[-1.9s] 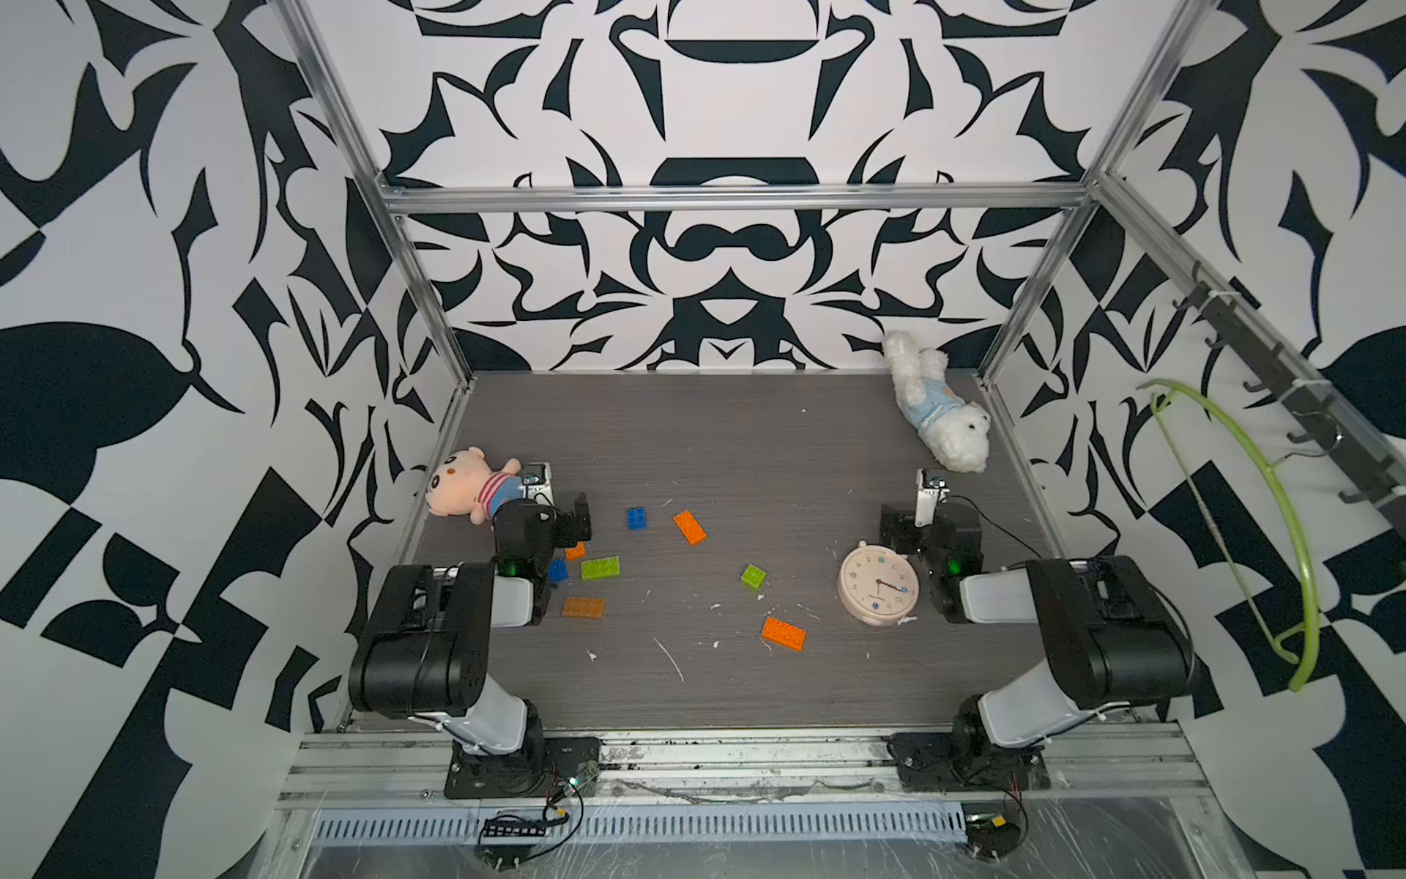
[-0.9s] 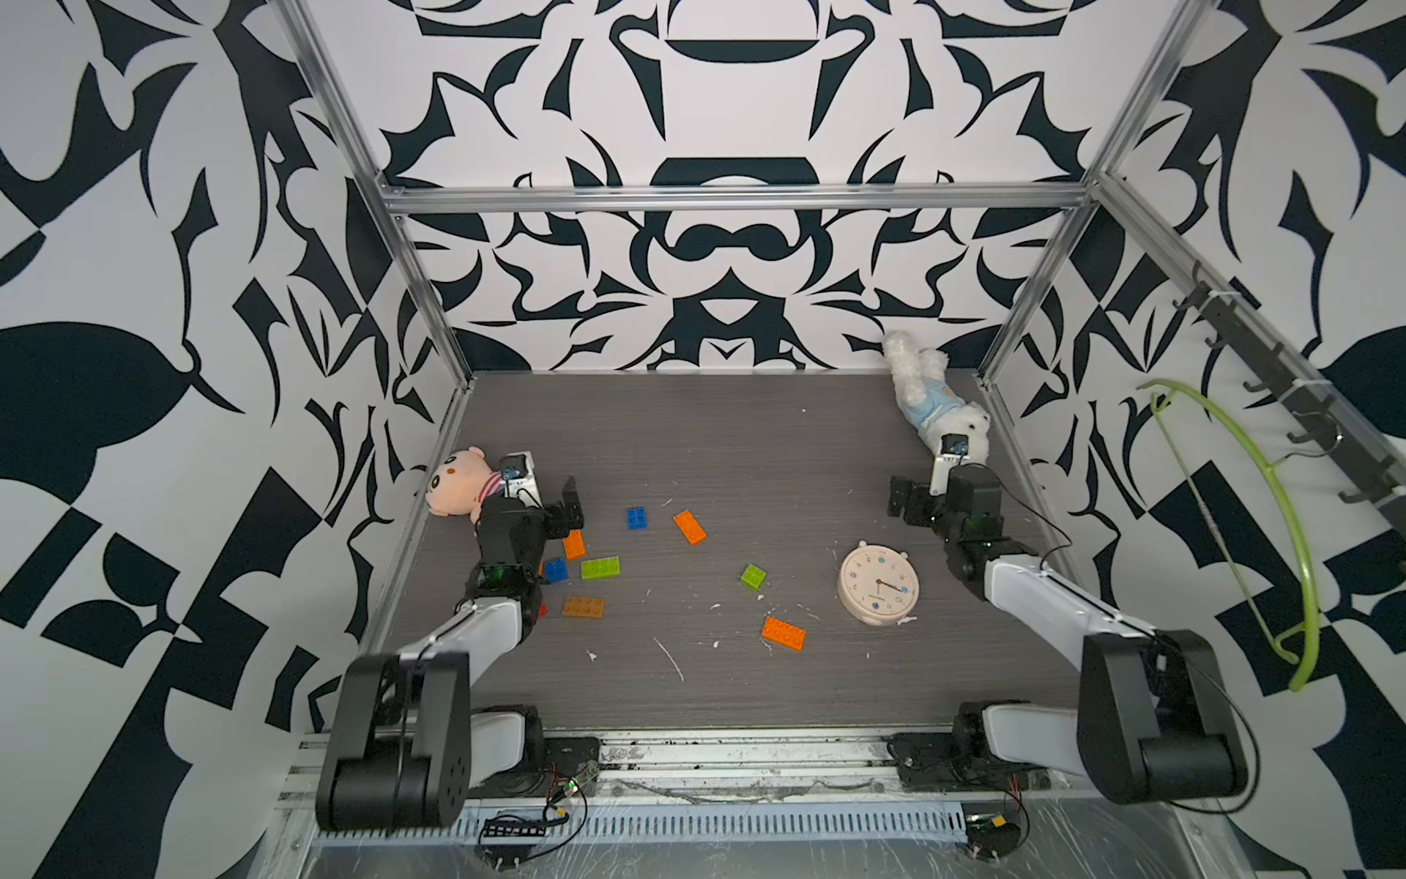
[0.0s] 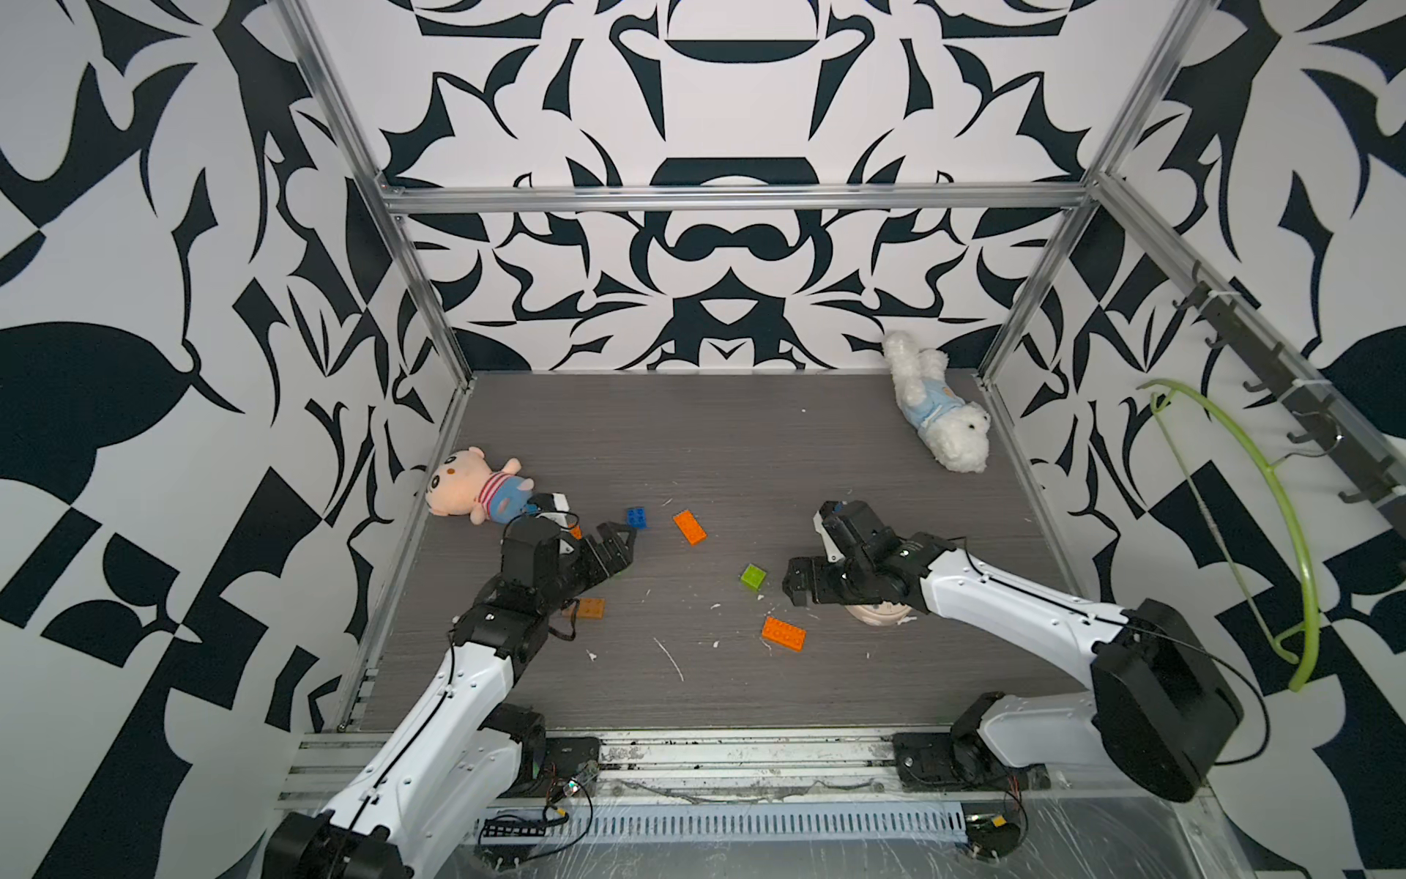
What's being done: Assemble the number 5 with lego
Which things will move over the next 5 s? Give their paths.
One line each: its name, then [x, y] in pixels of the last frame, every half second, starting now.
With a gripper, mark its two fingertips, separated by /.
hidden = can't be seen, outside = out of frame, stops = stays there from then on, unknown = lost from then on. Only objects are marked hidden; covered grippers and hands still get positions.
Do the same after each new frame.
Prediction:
round cream alarm clock: [879, 585] [958, 576] [991, 569] stops
left gripper: [613, 525]/[633, 552] [670, 545]/[677, 578] [683, 549]/[685, 585] [679, 545]/[679, 582] [690, 554]/[688, 591] [690, 554]/[688, 591] [690, 554]/[688, 591] [690, 554]/[688, 591] [688, 554]/[685, 593] [679, 557]/[679, 597] [675, 559]/[675, 598]
right gripper: [791, 600]/[789, 565] [868, 576]/[874, 541] [885, 552]/[903, 523] [815, 644]/[813, 602] [792, 665]/[785, 622] [767, 658]/[762, 618] [749, 653]/[743, 615] [734, 646]/[731, 610] [727, 644]/[725, 609] [742, 662]/[727, 624] [740, 665]/[724, 626]

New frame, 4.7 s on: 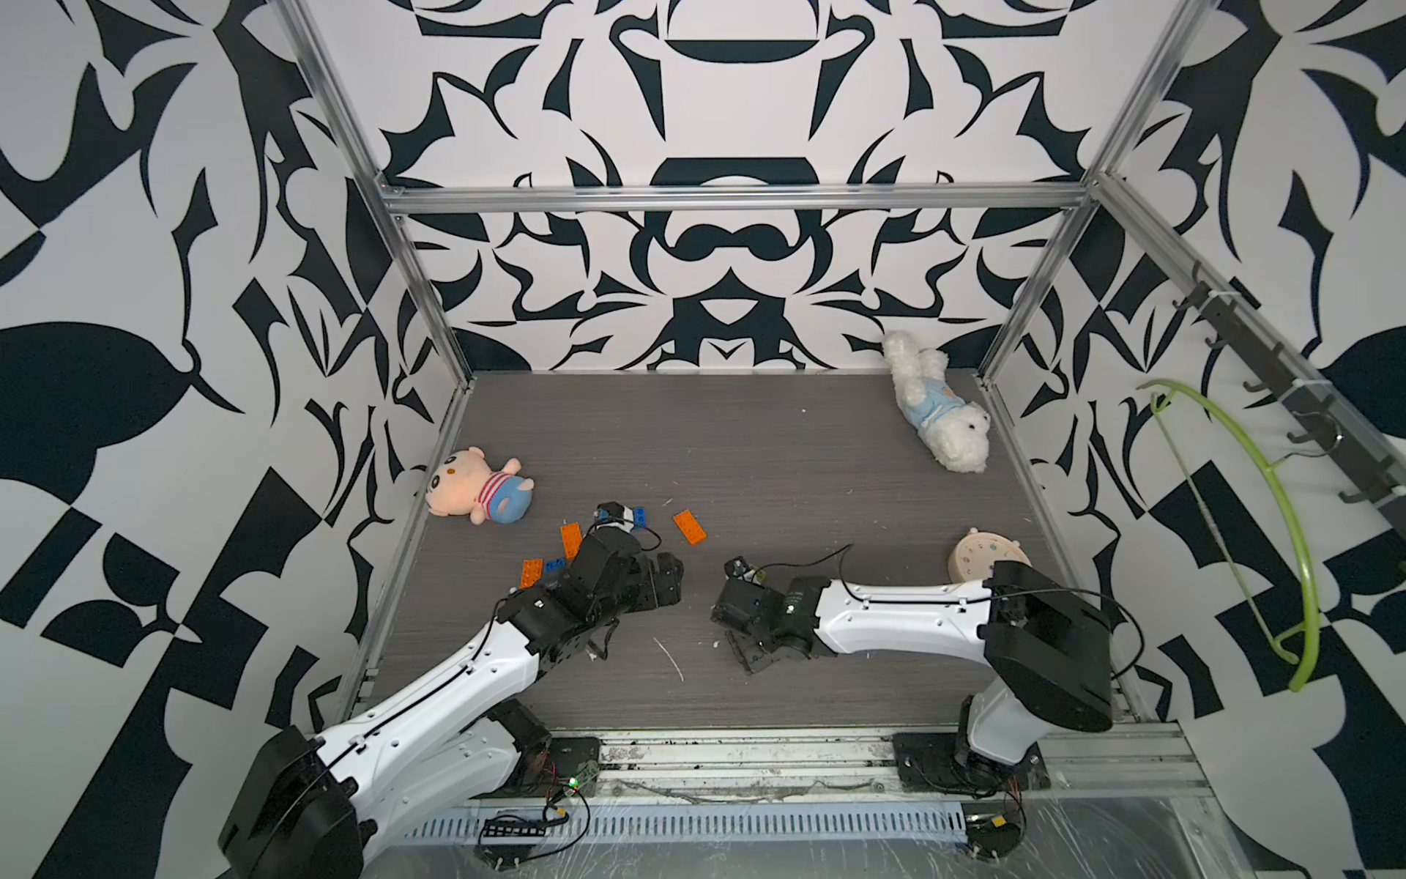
right gripper: [747, 668]/[727, 628] [737, 664]/[722, 625] [727, 659]/[716, 622] [740, 644]/[730, 606] [746, 638]/[738, 601] [749, 639]/[742, 602] [746, 613]/[740, 575] [737, 596]/[734, 559] [725, 588]/[723, 552] stops

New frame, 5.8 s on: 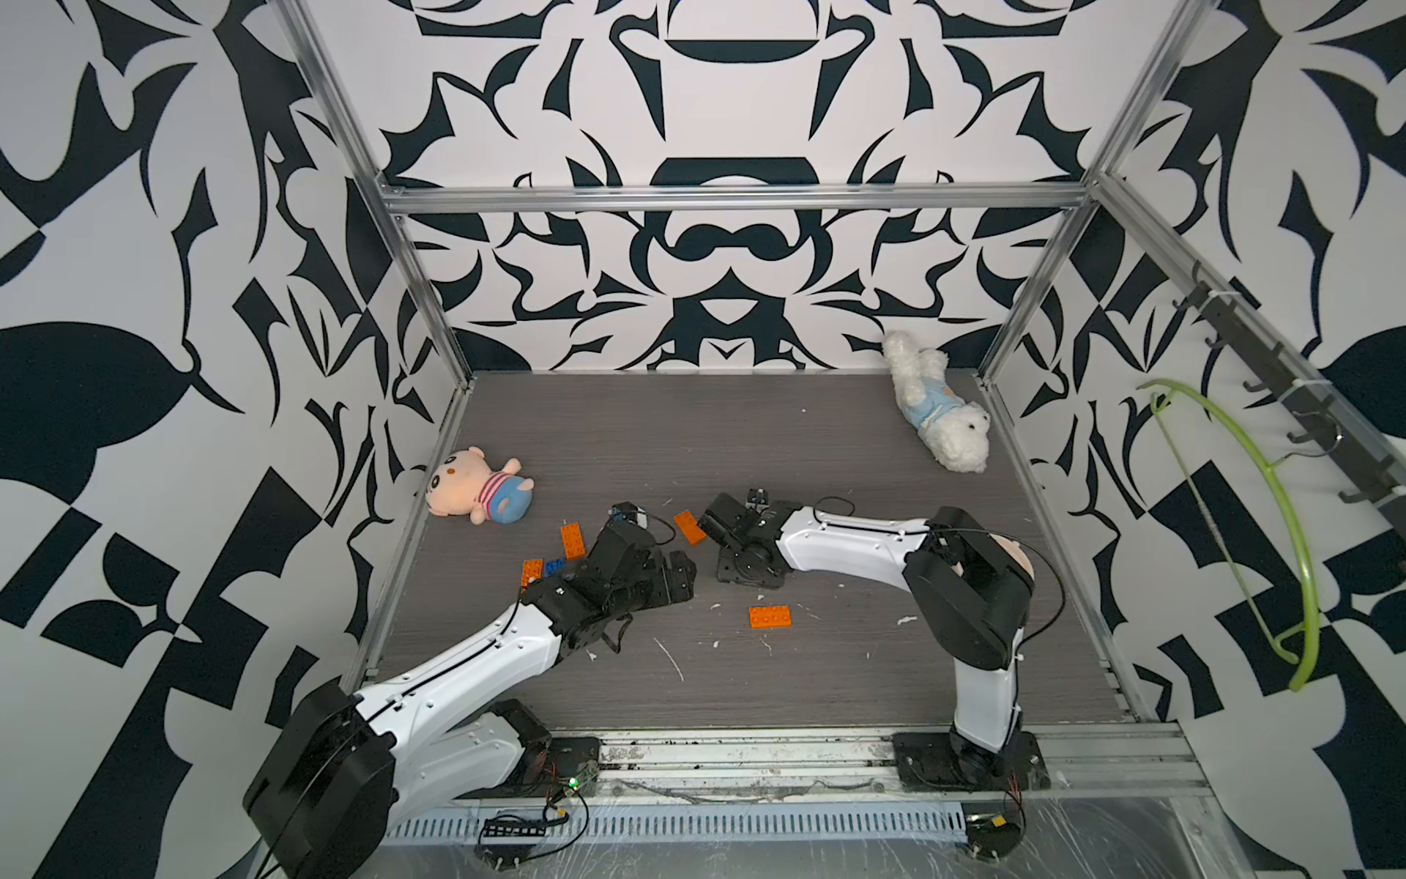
left gripper: [690, 558]/[690, 596] [695, 557]/[693, 594] [699, 556]/[696, 593] [699, 556]/[696, 593] [699, 556]/[696, 593] [701, 559]/[699, 596] [710, 562]/[709, 599] stops

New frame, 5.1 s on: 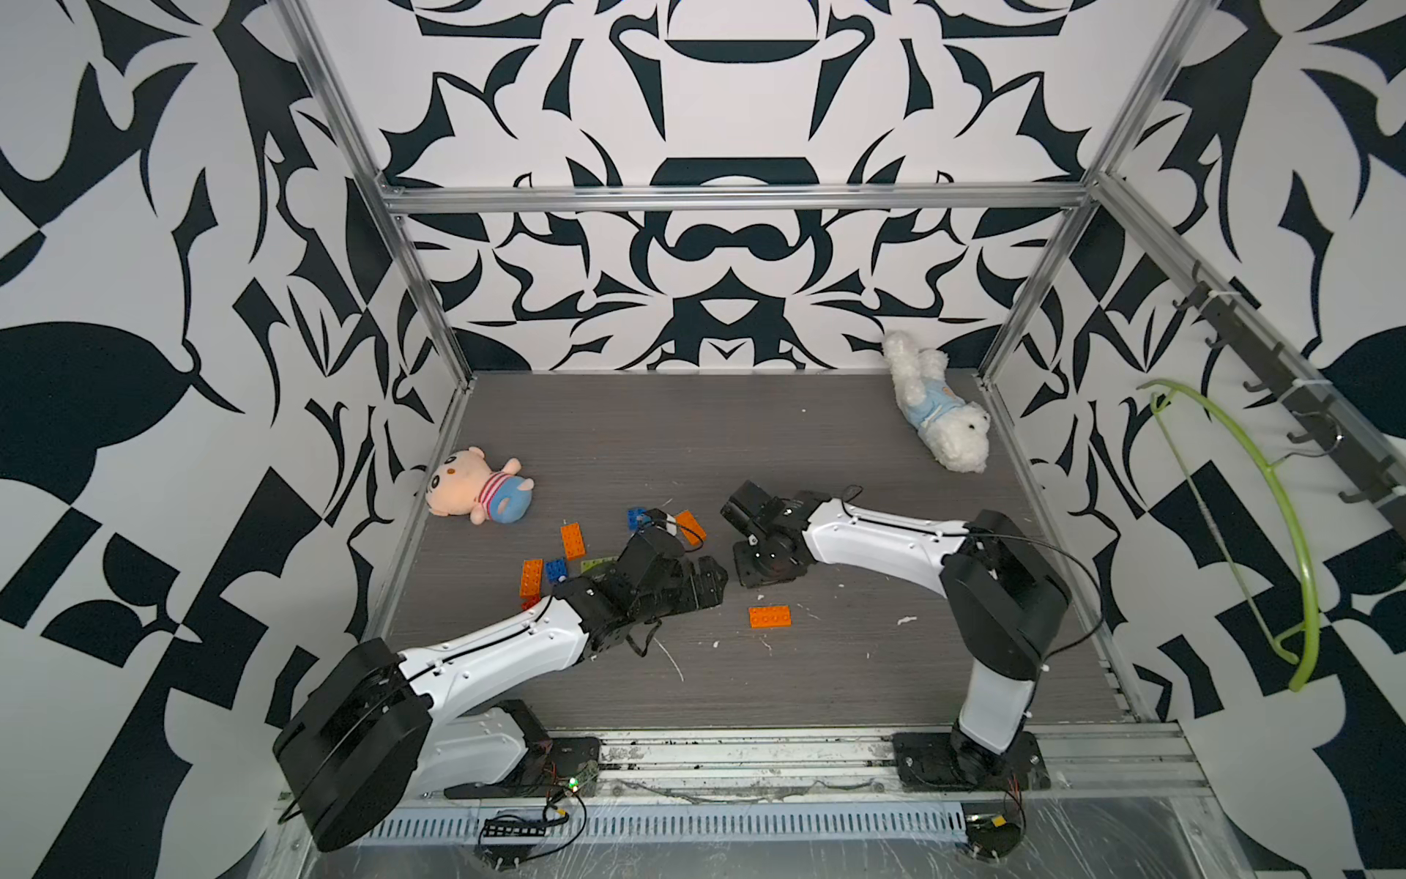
long orange lego brick: [769, 617] [769, 617] [769, 617] [769, 617] [768, 618] [767, 619] [765, 618] [761, 608] [756, 591] [758, 584] [760, 579]
left gripper: [721, 563]/[718, 600] [739, 578]/[737, 613] [751, 589]/[749, 622] [751, 589]/[748, 622] [748, 588]/[746, 621] [745, 587]/[745, 620] [743, 587]/[743, 620] [737, 583]/[738, 616] [725, 574]/[729, 606] [716, 562]/[723, 592] [712, 537]/[723, 566]
right gripper: [743, 587]/[736, 556] [764, 604]/[757, 572] [775, 617]/[768, 585] [768, 621]/[762, 588] [766, 622]/[759, 589] [763, 627]/[756, 594] [761, 628]/[754, 596] [757, 618]/[751, 586] [753, 597]/[747, 566] [753, 586]/[747, 555] [753, 581]/[747, 550]

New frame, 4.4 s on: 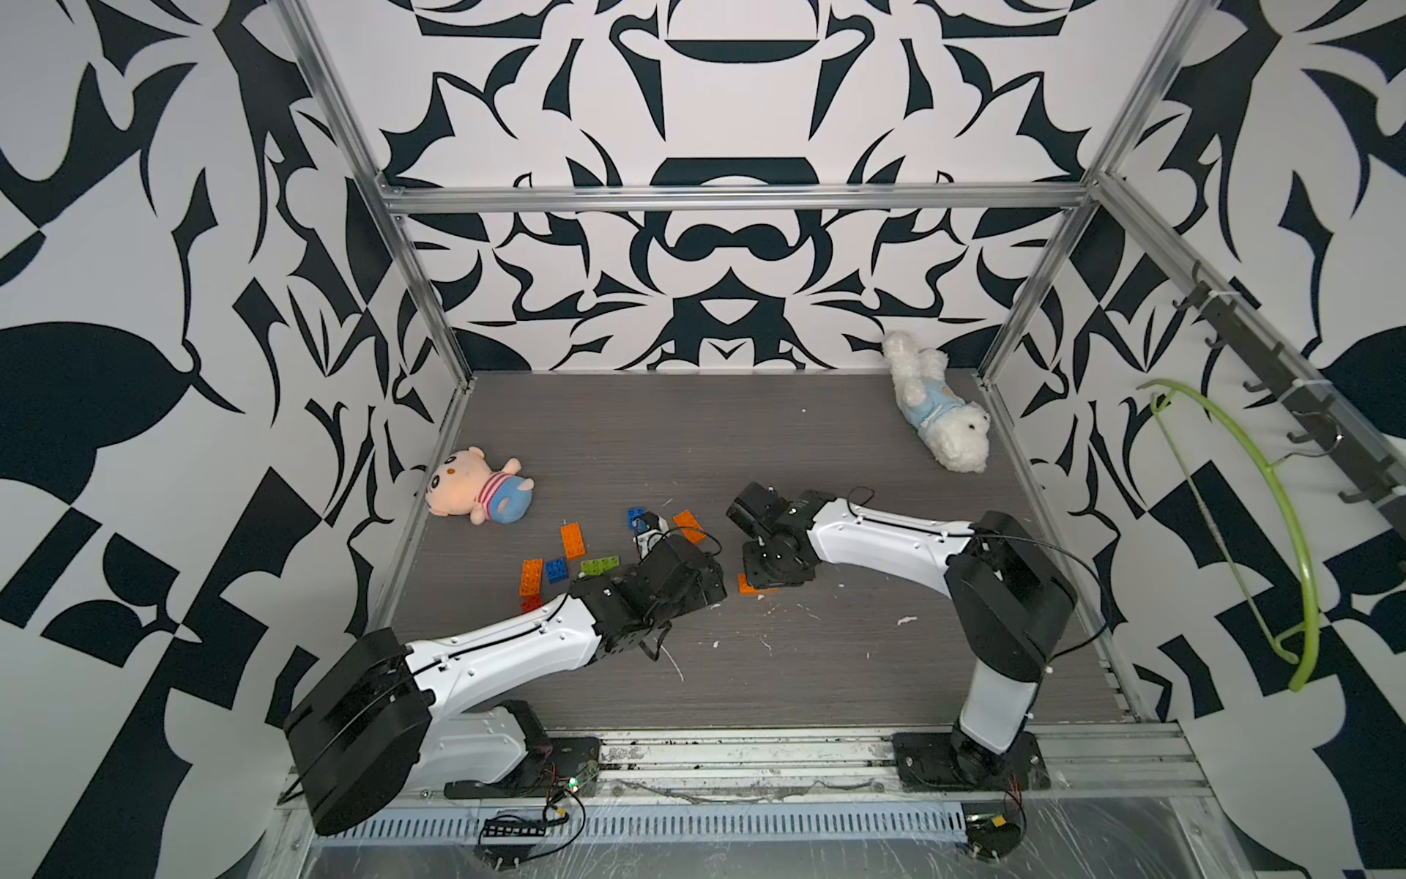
left gripper: [716, 565]/[723, 596] [713, 540]/[723, 569] [710, 533]/[723, 561] [713, 528]/[725, 558] [717, 522]/[728, 553] [718, 519]/[729, 550] [669, 498]/[682, 527] [633, 517]/[646, 544] [621, 532]/[634, 559] [618, 553]/[630, 582] [617, 565]/[625, 596]
right gripper: [753, 587]/[747, 556] [753, 582]/[747, 551] [754, 580]/[748, 549] [757, 578]/[752, 547] [762, 575]/[756, 544] [766, 577]/[760, 545] [742, 551]/[739, 515] [691, 551]/[686, 516] [676, 552]/[671, 516] [673, 565]/[667, 529] [688, 568]/[681, 531]

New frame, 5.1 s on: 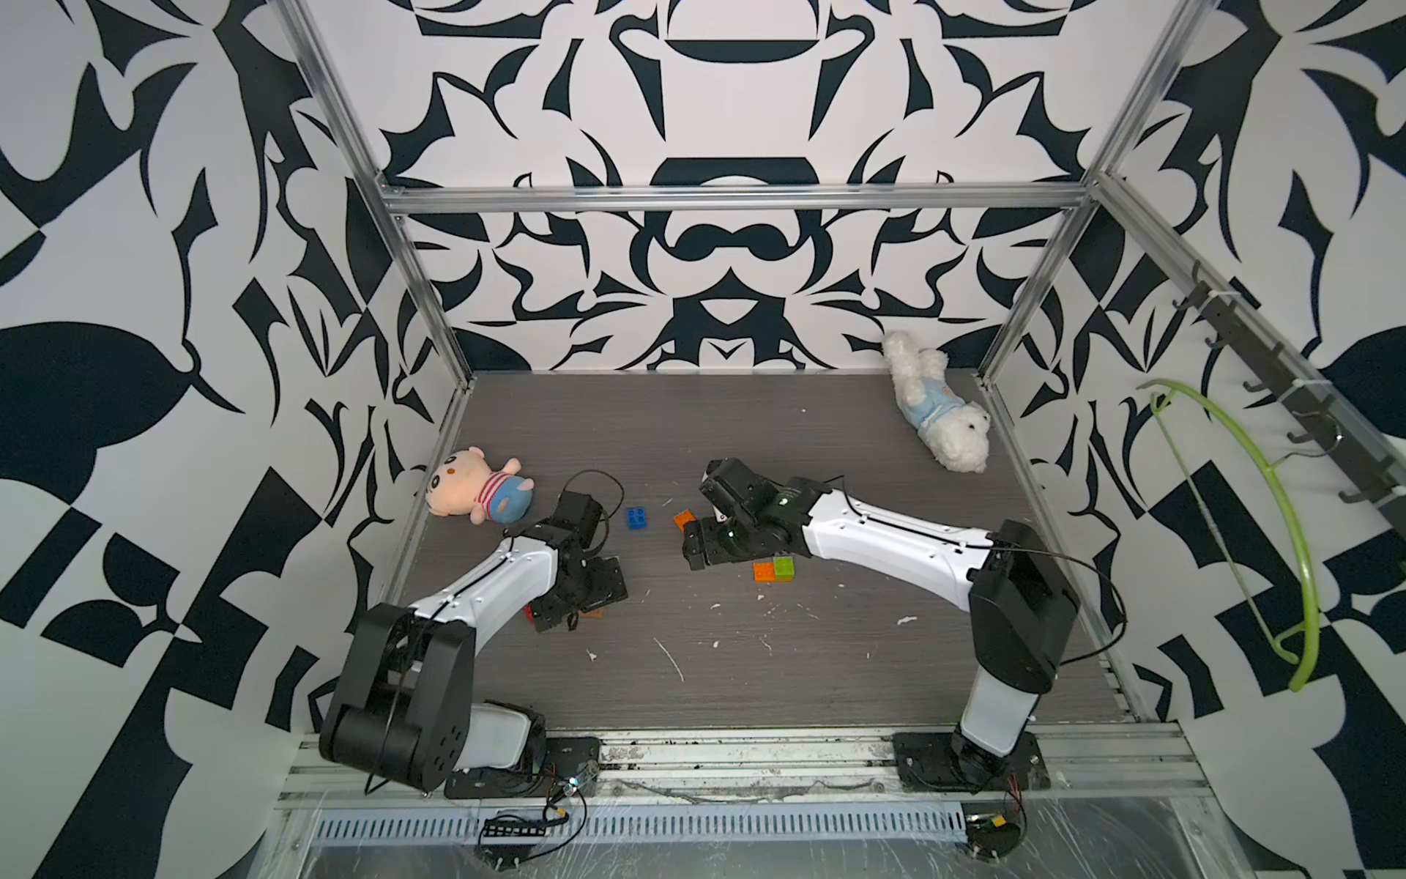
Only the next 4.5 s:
light brown lego brick: [584, 607] [587, 604] [609, 602] [626, 603] [644, 604] [661, 604] [667, 603] stops
left gripper: [617, 565]/[624, 596] [619, 558]/[626, 591] [630, 558]/[637, 591] [642, 572]/[658, 595] [654, 586]/[680, 598] [666, 600]/[701, 602] [673, 599]/[709, 600] stops
right gripper: [692, 567]/[685, 530] [703, 565]/[696, 525] [707, 565]/[701, 525] [725, 560]/[720, 519] [743, 554]/[739, 513] [760, 549]/[758, 508] [781, 549]/[783, 508] [802, 549]/[807, 508] stops

